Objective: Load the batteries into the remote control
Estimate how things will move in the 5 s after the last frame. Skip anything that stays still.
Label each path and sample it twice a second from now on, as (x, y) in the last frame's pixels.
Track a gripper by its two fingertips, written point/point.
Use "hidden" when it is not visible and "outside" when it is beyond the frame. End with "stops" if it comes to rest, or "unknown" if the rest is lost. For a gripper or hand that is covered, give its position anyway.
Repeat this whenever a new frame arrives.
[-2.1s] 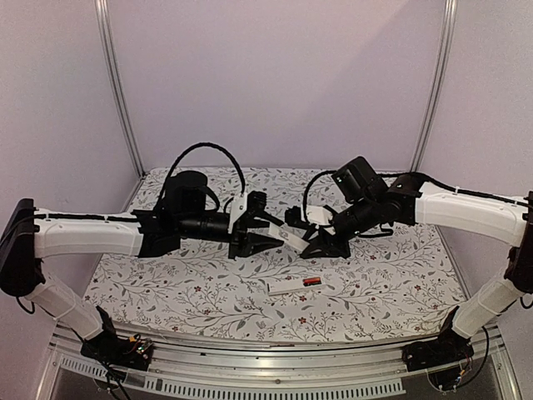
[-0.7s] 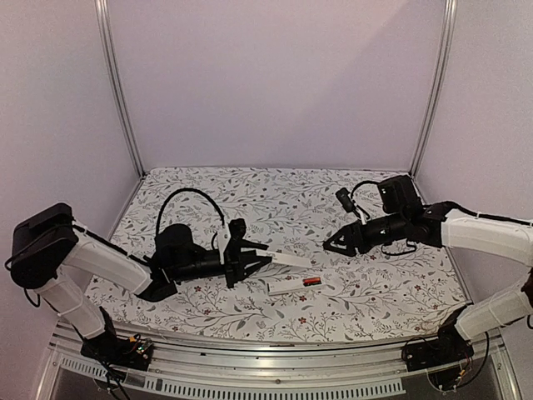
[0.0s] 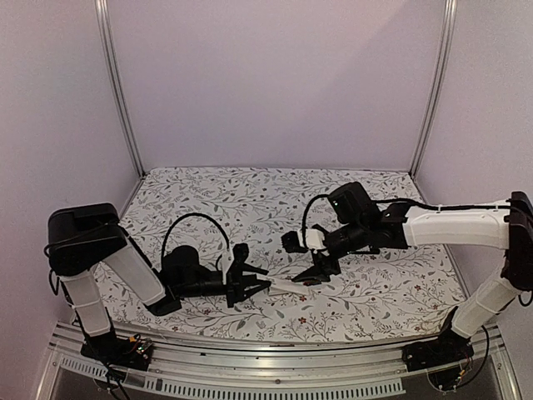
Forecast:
white battery cover: (282, 284) (282, 284) (284, 274) (286, 273) (288, 272) (292, 272) (294, 275) (295, 280) stops
robot's left gripper: (268, 275)/(270, 283) (268, 278)/(270, 287) (271, 267)/(273, 277) (274, 265)/(276, 275) (274, 262)/(277, 277) (247, 262)/(257, 276) (242, 266)/(252, 274) stops
robot's right gripper: (293, 281)/(288, 253) (288, 294)/(283, 270) (285, 289)/(282, 271) (286, 285)/(284, 268) (287, 279)/(286, 269) (293, 277)/(292, 268) (297, 281)/(294, 273) (296, 286)/(294, 278) (295, 287)/(292, 278) stops

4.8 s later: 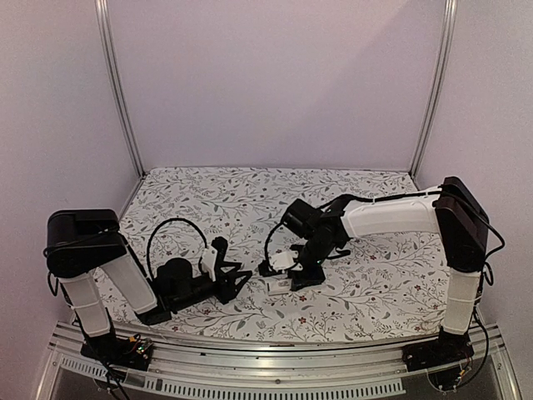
robot's left gripper: (241, 265)/(252, 273) (241, 263)/(254, 275) (276, 252)/(285, 284) (301, 256)/(306, 286) (297, 269)/(301, 293) (298, 274)/(301, 288) stops
robot's right gripper: (293, 290)/(290, 279) (286, 289)/(281, 271) (305, 219)/(314, 206) (330, 246)/(345, 242) (330, 251)/(341, 249) (329, 266)/(338, 265) (328, 268)/(333, 268) (325, 272)/(328, 272) (320, 275)/(322, 275) (316, 271)/(324, 271) (335, 262)/(338, 262)

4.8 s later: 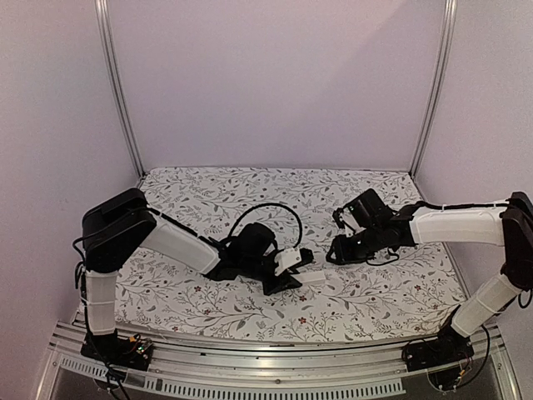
white remote control: (297, 282) (297, 282) (297, 282) (297, 282) (292, 283) (287, 284) stops
white battery cover: (297, 279) (297, 279) (297, 279) (297, 279) (292, 280) (287, 281) stops
robot's left gripper: (298, 276)/(300, 286) (297, 275)/(300, 289) (297, 277)/(299, 288) (297, 278)/(299, 288) (296, 278)/(298, 291) (276, 280)/(279, 297) (274, 281)/(277, 295) (246, 241)/(259, 263) (205, 222)/(227, 240) stops
robot's right gripper: (327, 259)/(336, 258) (332, 274)/(333, 273) (333, 275)/(334, 275) (318, 277)/(318, 277) (327, 272)/(327, 272) (332, 269)/(332, 269) (318, 279)/(318, 279) (300, 250)/(315, 237) (261, 299)/(257, 271) (264, 303)/(261, 280) (263, 295)/(262, 286)

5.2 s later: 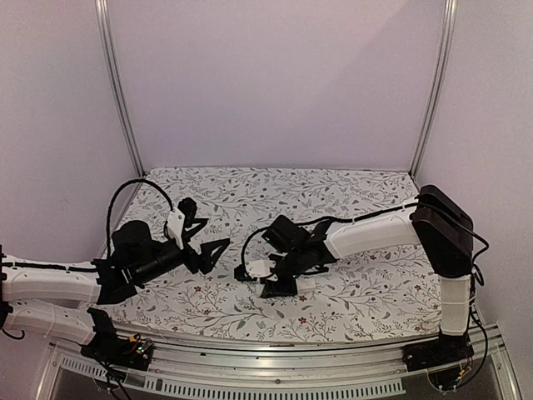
white remote control: (286, 286) (277, 216) (276, 199) (278, 191) (278, 194) (262, 211) (224, 239) (201, 240) (194, 237) stops
white battery cover: (286, 284) (278, 214) (278, 198) (280, 191) (280, 194) (279, 198) hidden hidden hidden hidden hidden
robot's left gripper: (207, 221)/(229, 241) (214, 219)/(230, 245) (265, 187)/(274, 214) (282, 191)/(286, 205) (285, 193)/(288, 201) (256, 222)/(264, 225) (217, 253)/(224, 256) (193, 240)/(201, 241) (189, 242)/(197, 242) (183, 231)/(208, 232) (139, 191)/(169, 186)
robot's right gripper: (264, 295)/(263, 286) (250, 209)/(252, 199) (254, 172)/(256, 164) (261, 170)/(262, 162) (264, 174)/(269, 155) (297, 174)/(328, 160) (313, 194)/(344, 179) (318, 195)/(349, 180) (318, 200)/(349, 185) (318, 205)/(349, 190) (404, 200)/(426, 210)

